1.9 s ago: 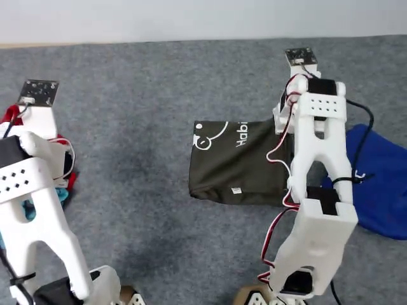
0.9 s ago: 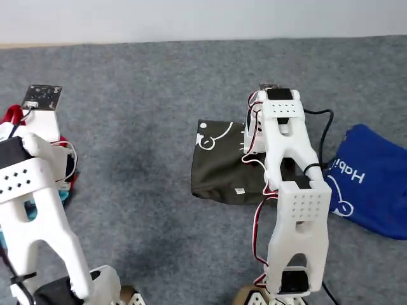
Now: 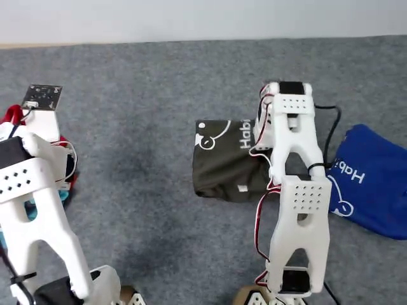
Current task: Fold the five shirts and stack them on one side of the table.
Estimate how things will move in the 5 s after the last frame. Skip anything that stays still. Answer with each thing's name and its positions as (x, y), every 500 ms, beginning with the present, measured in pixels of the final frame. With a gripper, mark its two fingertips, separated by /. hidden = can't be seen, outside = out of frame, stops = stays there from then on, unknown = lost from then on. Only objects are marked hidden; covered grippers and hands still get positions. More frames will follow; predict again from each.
dark green shirt: (249, 159) (254, 143) (255, 139) (254, 138) (254, 138) (254, 138) (254, 138) (254, 138) (259, 140) (284, 145) (323, 150)
right gripper: (272, 159)/(280, 158) (277, 135)/(284, 130) (280, 116)/(291, 114) (282, 98)/(297, 102) (270, 100)/(288, 112) (256, 120)/(279, 134) (248, 131)/(271, 146) (251, 135)/(265, 145) (263, 131)/(269, 134) (288, 129)/(295, 131) (326, 136)/(332, 138)

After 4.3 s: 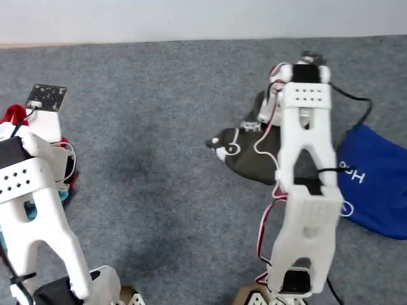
dark green shirt: (269, 142) (308, 148) (346, 154) (359, 165) (366, 175) (371, 175) (377, 175) (378, 177) (374, 179) (372, 180) (371, 181)
left gripper: (65, 172)/(62, 172) (65, 172)/(62, 172) (65, 172)/(62, 172) (66, 174)/(62, 174) (67, 176)/(63, 176) (67, 176)/(63, 176) (67, 176)/(63, 176) (67, 176)/(63, 176) (67, 176)/(63, 176) (68, 178)/(64, 178) (69, 181)/(65, 181)
right gripper: (273, 126)/(280, 128) (311, 133)/(317, 135) (349, 140)/(355, 142) (369, 152)/(376, 155) (383, 163)/(389, 167) (385, 163)/(391, 167) (387, 163)/(393, 168) (371, 166)/(382, 172) (345, 173)/(361, 177) (352, 176)/(368, 181) (382, 177)/(393, 184)

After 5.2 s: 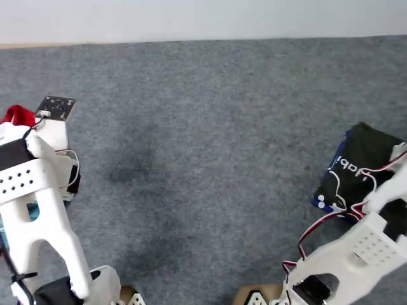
white printed shirt: (19, 152) (19, 152) (19, 152) (19, 152) (19, 152) (19, 152) (19, 152) (18, 152) (45, 145) (114, 127) (197, 144)
left gripper: (69, 182)/(65, 182) (69, 182)/(65, 182) (69, 182)/(65, 182) (69, 182)/(65, 182) (69, 182)/(65, 182) (59, 181)/(49, 181) (41, 180)/(23, 180) (18, 178)/(4, 179) (37, 143)/(31, 145) (103, 73)/(97, 72) (181, 83)/(169, 80)
right gripper: (394, 178)/(403, 186) outside outside outside (394, 156)/(404, 163) (349, 157)/(363, 162) (305, 173)/(322, 172) (299, 192)/(317, 188) (300, 195)/(317, 191) (302, 193)/(319, 190) (303, 191)/(320, 188)

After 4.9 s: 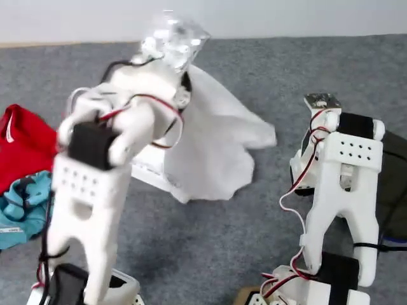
white printed shirt: (200, 141) (186, 156) (186, 156) (186, 156) (186, 156) (181, 152) (181, 152) (181, 152) (181, 152) (175, 143) (130, 130)
left gripper: (187, 78)/(181, 75) (159, 107)/(124, 102) (109, 118)/(76, 118) (178, 146)/(149, 130) (211, 159)/(203, 154) (131, 123)/(122, 119) (122, 125)/(103, 114) (121, 158)/(97, 137) (122, 142)/(117, 139) (123, 91)/(118, 88) (60, 67)/(55, 67)
right gripper: (303, 191)/(321, 188) (301, 191)/(318, 187) (254, 200)/(272, 193) (258, 180)/(276, 176) (328, 175)/(345, 177) (309, 171)/(327, 169) (295, 171)/(312, 167) (293, 172)/(309, 166) (290, 176)/(307, 170) stops

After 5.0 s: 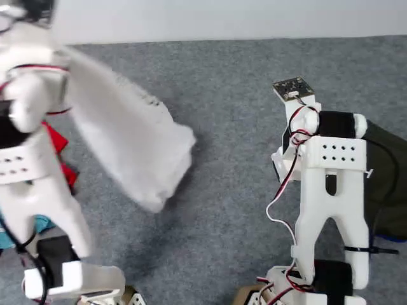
white printed shirt: (130, 130) (92, 160) (81, 168) (80, 167) (83, 159) (119, 124) (174, 113) (179, 141) (184, 149) (183, 149) (181, 148)
left gripper: (60, 67)/(55, 67) outside outside outside outside outside (38, 144)/(34, 146) (53, 164)/(48, 164) (60, 171)/(56, 171) (57, 167)/(53, 167) (55, 162)/(51, 162)
right gripper: (290, 176)/(307, 170) (241, 171)/(258, 163) (162, 184)/(179, 170) (130, 199)/(145, 186) (144, 170)/(149, 166) (190, 93)/(195, 89) (249, 62)/(254, 58) (246, 89)/(251, 86) (233, 108)/(244, 102) (213, 147)/(231, 134) (202, 168)/(217, 154)

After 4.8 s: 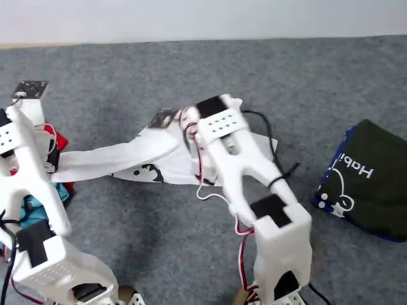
white printed shirt: (182, 149) (180, 147) (177, 145) (175, 142) (191, 139) (200, 140) (200, 149) (200, 157) (188, 158) (172, 157) (156, 156)
left gripper: (57, 165)/(52, 165) (53, 156)/(49, 157) (50, 147)/(45, 148) (47, 139)/(42, 139) (67, 163)/(48, 161) (78, 180)/(50, 176) (76, 185)/(47, 180) (74, 190)/(45, 184) (81, 189)/(53, 184) (92, 187)/(63, 183) (102, 186)/(73, 183)
right gripper: (198, 178)/(215, 163) (208, 154)/(221, 142) (218, 129)/(227, 122) (228, 105)/(233, 101) (255, 81)/(261, 76) (260, 70)/(265, 66) (230, 80)/(235, 76) (200, 90)/(205, 86) (192, 89)/(197, 84) (190, 84)/(195, 79) (188, 79)/(192, 74)

